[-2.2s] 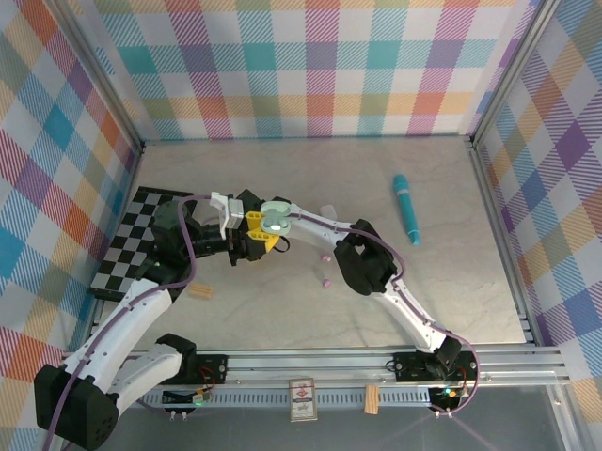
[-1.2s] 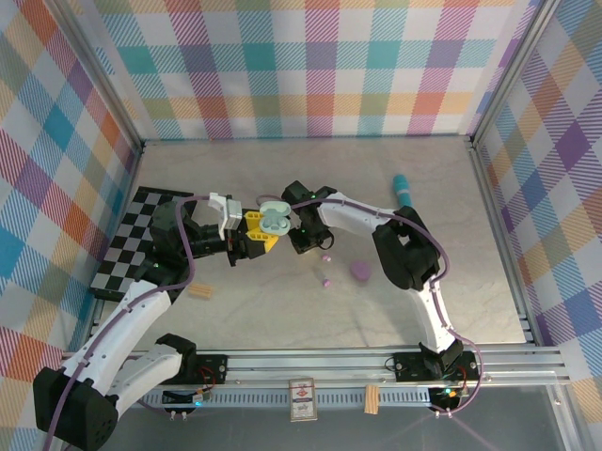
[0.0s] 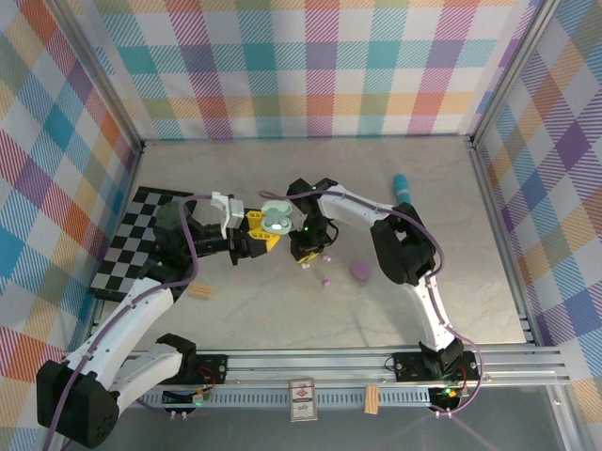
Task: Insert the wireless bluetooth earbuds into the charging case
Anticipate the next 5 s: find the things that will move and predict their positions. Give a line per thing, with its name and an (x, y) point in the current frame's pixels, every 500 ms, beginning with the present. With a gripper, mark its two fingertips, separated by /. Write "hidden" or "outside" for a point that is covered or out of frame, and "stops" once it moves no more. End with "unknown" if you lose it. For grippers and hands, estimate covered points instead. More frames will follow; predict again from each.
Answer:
mint green charging case: (276, 217) (275, 216) (271, 217) (263, 218) (262, 218) (262, 218) (262, 216) (264, 212) (266, 206) (268, 198) (275, 186)
robot's left gripper: (276, 222)/(278, 234) (276, 224)/(278, 235) (272, 222)/(274, 233) (263, 221)/(265, 235) (262, 223)/(265, 235) (262, 223)/(265, 235) (262, 223)/(265, 235) (264, 216)/(267, 228) (266, 213)/(269, 225) (267, 206)/(272, 217) (274, 192)/(281, 201)
robot's right gripper: (299, 261)/(305, 260) (296, 254)/(304, 251) (298, 259)/(306, 252) (296, 266)/(303, 257) (299, 266)/(305, 258) (298, 267)/(303, 260) (299, 266)/(302, 261) (318, 258)/(322, 254) (330, 239)/(336, 237) (329, 219)/(335, 218) (324, 205)/(329, 205)

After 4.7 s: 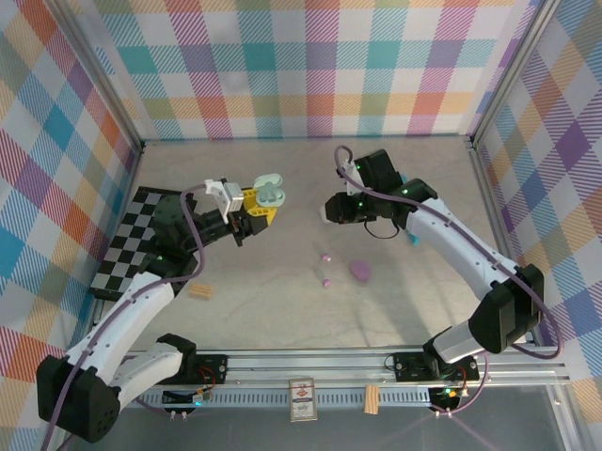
mint green charging case: (269, 190) (278, 184) (282, 186) (282, 187) (281, 189) (280, 188) (280, 189) (281, 189) (283, 191) (286, 196) (289, 199)
robot's left gripper: (269, 197)/(274, 207) (279, 191)/(285, 200) (282, 192)/(288, 202) (283, 195)/(289, 205) (282, 194)/(288, 203) (281, 192)/(287, 201) (280, 195)/(287, 204) (281, 195)/(287, 204) (283, 196)/(289, 205) (287, 202)/(292, 212) (288, 200)/(292, 210)
robot's right gripper: (327, 213)/(332, 213) (318, 197)/(323, 196) (288, 186)/(293, 185) (275, 188)/(280, 187) (274, 191)/(279, 190) (272, 193)/(277, 192) (271, 193)/(279, 192) (271, 192)/(283, 190) (289, 183)/(304, 180) (289, 171)/(307, 170) (298, 188)/(315, 186)

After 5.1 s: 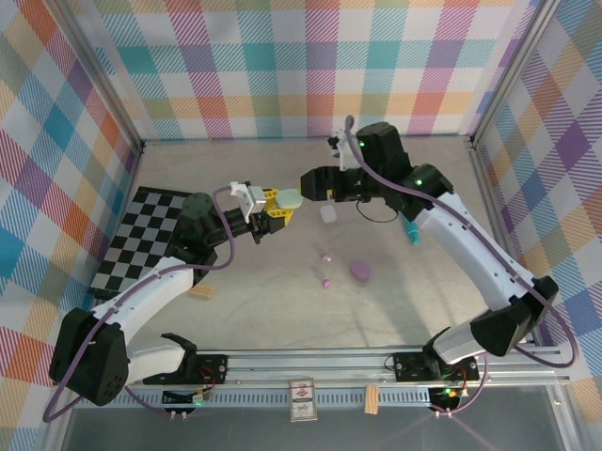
mint green charging case: (289, 198) (288, 190) (287, 189) hidden hidden (346, 219) (353, 222) hidden hidden hidden hidden
robot's left gripper: (288, 199)/(292, 209) (287, 190)/(292, 200) (287, 189)/(292, 199) (281, 181)/(296, 210) (284, 215)/(299, 247) (294, 225)/(308, 257) (292, 223)/(307, 254) (276, 209)/(295, 233) stops
robot's right gripper: (301, 186)/(319, 186) (297, 191)/(305, 201) (291, 191)/(293, 195) (294, 190)/(297, 194) (343, 204)/(346, 208) (346, 218)/(350, 222) (352, 211)/(371, 222) (346, 268)/(376, 262) (349, 278)/(372, 271) (349, 279)/(362, 275) (348, 271)/(358, 268)

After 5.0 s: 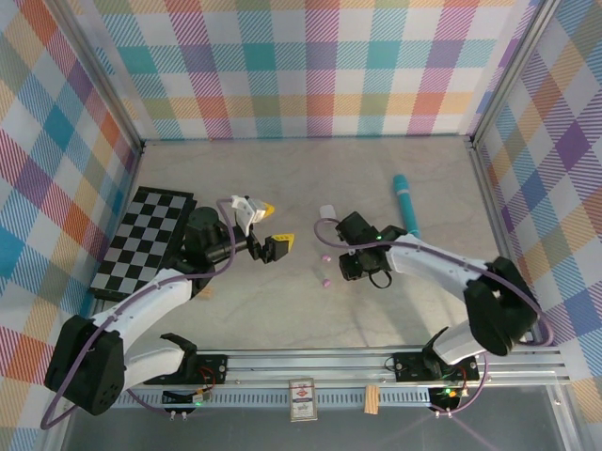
purple charging case: hidden hidden hidden (332, 302) (338, 309) (343, 315) (346, 320) (348, 320) (340, 306) (318, 280) (305, 264)
robot's left gripper: (274, 210)/(292, 235) (293, 217)/(299, 249) (302, 239)/(301, 265) (291, 228)/(302, 252) (286, 218)/(302, 242) (284, 215)/(301, 237) (283, 215)/(301, 238) (283, 216)/(301, 238) (289, 220)/(303, 244) (302, 250)/(298, 273) (300, 259)/(294, 282)
robot's right gripper: (348, 271)/(358, 267) (329, 261)/(336, 255) (318, 259)/(322, 252) (318, 256)/(327, 247) (339, 276)/(367, 272) (337, 297)/(365, 301) (327, 319)/(352, 316) (338, 322)/(351, 319) (337, 314)/(343, 311) (317, 276)/(321, 270) (307, 276)/(309, 270)

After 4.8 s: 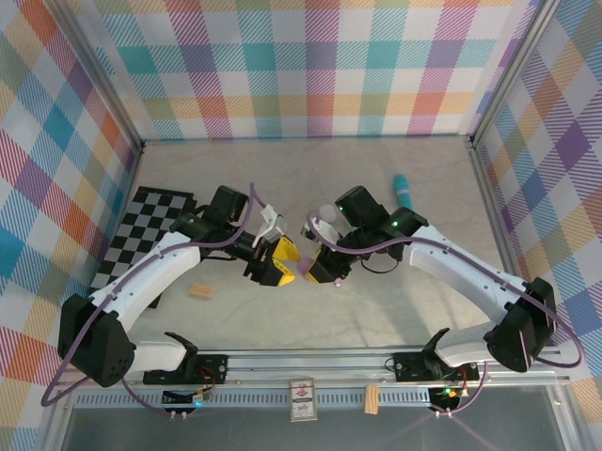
purple charging case: (307, 266) (302, 262) (300, 259) (304, 246) (306, 233) (304, 225) (306, 226) (309, 227) (310, 229) stops
robot's left gripper: (299, 260)/(295, 278) (302, 253)/(297, 277) (300, 262)/(298, 269) (301, 248)/(301, 252) (300, 225)/(302, 224) (298, 225)/(300, 223) (296, 223)/(301, 220) (288, 211)/(299, 234) (307, 228)/(308, 253) (311, 231)/(310, 248) (311, 234)/(310, 245)
robot's right gripper: (308, 274)/(311, 268) (303, 273)/(305, 267) (301, 273)/(303, 267) (312, 266)/(322, 235) (310, 248)/(318, 214) (303, 239)/(308, 216) (305, 234)/(308, 220) (316, 229)/(318, 216) (315, 240)/(316, 229) (314, 244)/(314, 233) (315, 245)/(315, 234)

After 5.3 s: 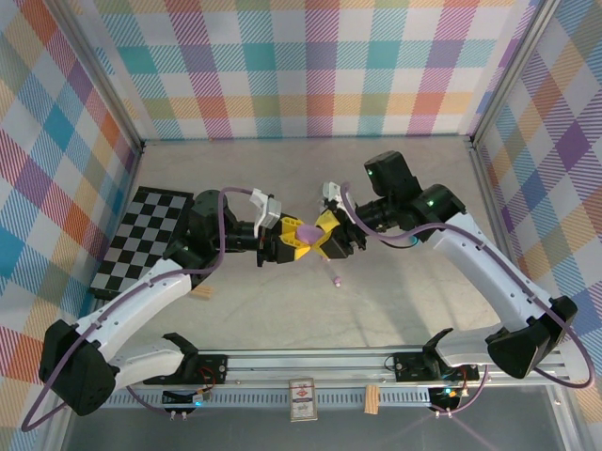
robot's left gripper: (310, 235)/(309, 246) (309, 234)/(309, 246) (308, 239)/(308, 250) (306, 236)/(306, 247) (306, 233)/(306, 244) (306, 234)/(306, 245) (306, 237)/(306, 248) (306, 236)/(306, 246) (306, 226)/(307, 246) (306, 219)/(308, 243) (308, 224)/(309, 239)
robot's right gripper: (314, 247)/(316, 231) (315, 244)/(319, 222) (321, 226)/(328, 205) (324, 233)/(331, 204) (313, 243)/(319, 213) (319, 232)/(328, 205) (317, 226)/(321, 213) (315, 225)/(315, 225) (317, 219)/(318, 217) (317, 213)/(317, 212) (310, 215)/(311, 214)

